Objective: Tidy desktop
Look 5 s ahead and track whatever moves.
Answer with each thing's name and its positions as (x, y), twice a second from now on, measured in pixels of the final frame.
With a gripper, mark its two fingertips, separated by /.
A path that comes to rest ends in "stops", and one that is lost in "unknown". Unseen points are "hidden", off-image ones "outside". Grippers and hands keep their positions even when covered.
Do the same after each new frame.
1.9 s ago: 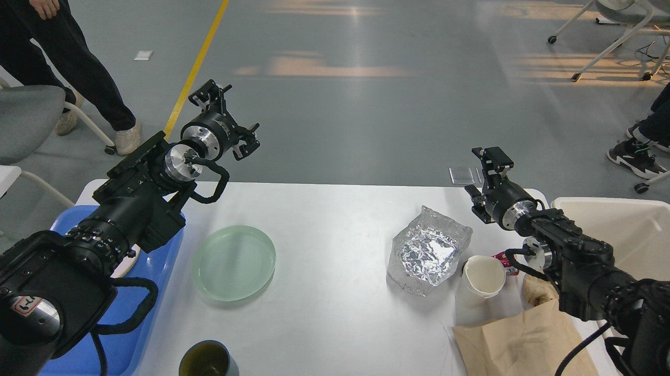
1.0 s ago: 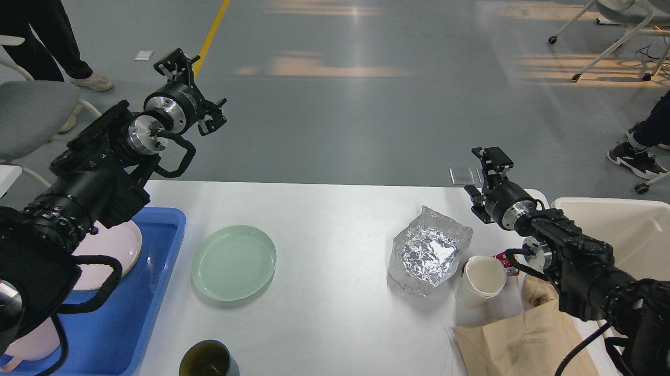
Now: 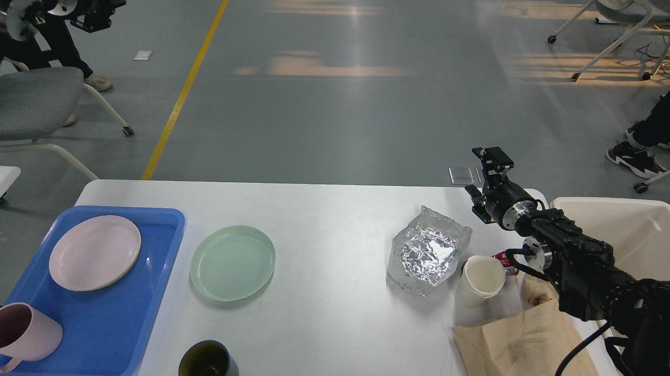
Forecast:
robot's left gripper: outside outside (164, 43)/(100, 44) (178, 108)/(116, 97) (209, 130)/(151, 120) (232, 190)/(180, 179) (230, 279)/(181, 267) (239, 321)/(189, 317) (255, 357)/(206, 353) (257, 359)/(208, 352) (258, 372)/(211, 364)

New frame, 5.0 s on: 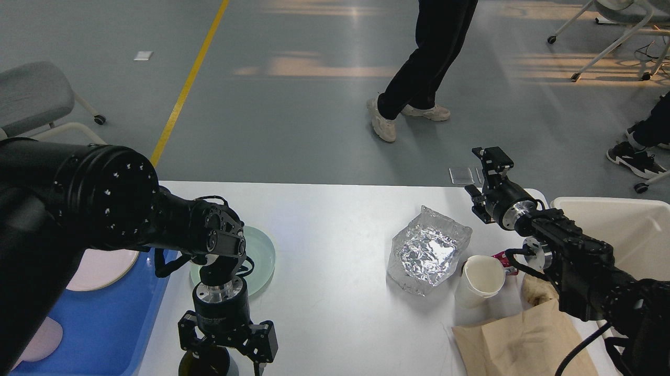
dark teal mug: (208, 363) (208, 364) (208, 365) (202, 368) (168, 349) (134, 331) (102, 335) (89, 345) stops
robot's left gripper: (258, 372)/(211, 364) (259, 369)/(216, 363) (250, 373)/(228, 370) outside outside (178, 323)/(178, 323) (117, 313)/(117, 313) (112, 336)/(108, 337) (128, 326)/(77, 334) (136, 238)/(84, 244) (181, 193)/(131, 192)

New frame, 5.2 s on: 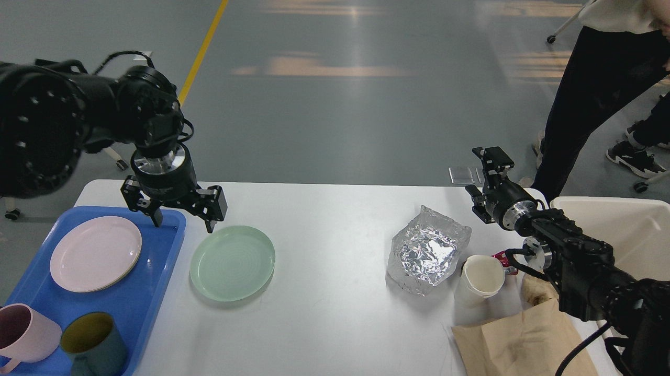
light green plate: (233, 263) (233, 263) (233, 263) (233, 263) (233, 263) (223, 262) (217, 273) (234, 275) (259, 272) (196, 257) (121, 241)
robot's left gripper: (206, 220)/(159, 215) (259, 246)/(221, 231) (282, 264)/(246, 254) (290, 264)/(257, 257) (287, 271)/(267, 267) (266, 269)/(259, 269) (254, 266)/(254, 266) (274, 261)/(274, 261) (296, 253)/(296, 253) (252, 243)/(252, 243) (156, 222)/(156, 222)

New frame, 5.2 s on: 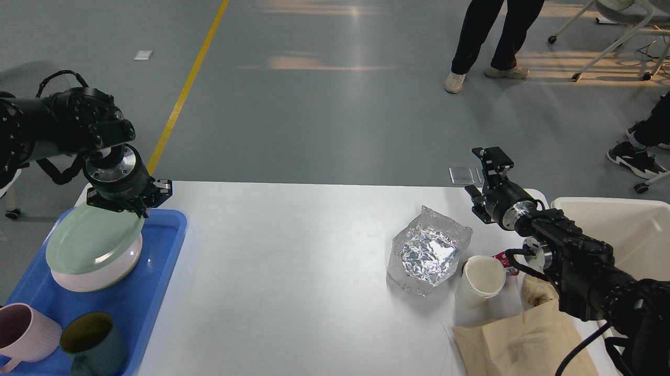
light green plate: (95, 236) (84, 235) (76, 246) (73, 251) (76, 251) stops
robot's left gripper: (142, 211)/(142, 211) (125, 209)/(125, 209) (110, 221)/(110, 221) (114, 227)/(112, 228) (126, 224)/(98, 228) (144, 197)/(98, 204) (218, 26)/(181, 52) outside outside/(313, 11) (311, 15)/(322, 65) (286, 110)/(301, 149)

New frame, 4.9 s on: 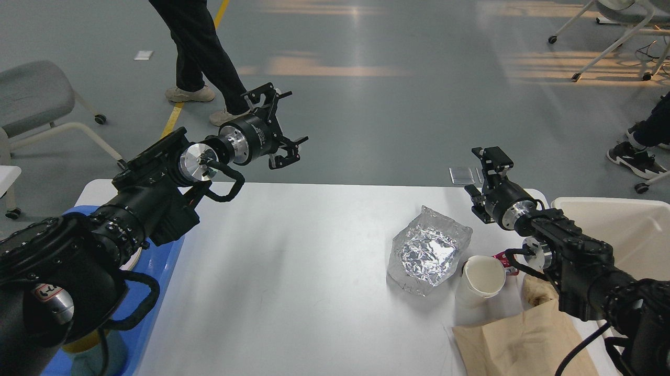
robot's left gripper: (290, 95)/(305, 135) (268, 155)/(285, 190) (224, 137)/(256, 163) (194, 128)/(233, 148) stops
robot's right gripper: (474, 147)/(468, 181) (475, 147)/(468, 181) (475, 147)/(468, 181) (475, 147)/(468, 181) (475, 147)/(468, 181) (475, 147)/(468, 181) (518, 119)/(496, 153) (557, 112)/(530, 145) (545, 117)/(519, 150) (546, 129)/(521, 162) (557, 38)/(524, 76)

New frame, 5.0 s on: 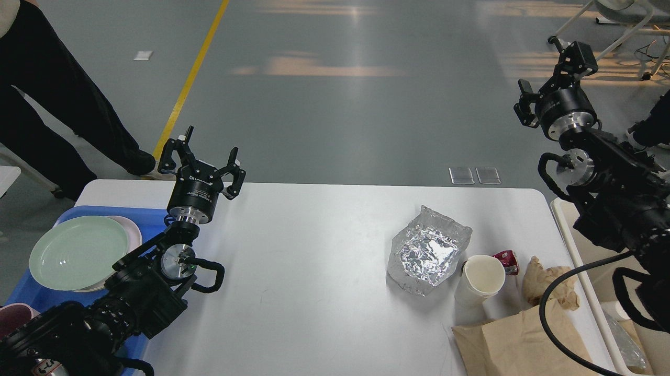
robot's right gripper: (557, 36)/(524, 74) (573, 9)/(541, 52) outside/(587, 10) (527, 26)/(575, 32) (494, 82)/(544, 57) (485, 153)/(535, 134) (478, 199)/(524, 184) (506, 242)/(555, 236) (487, 263)/(533, 262) (481, 272)/(524, 272) (486, 271)/(511, 273)

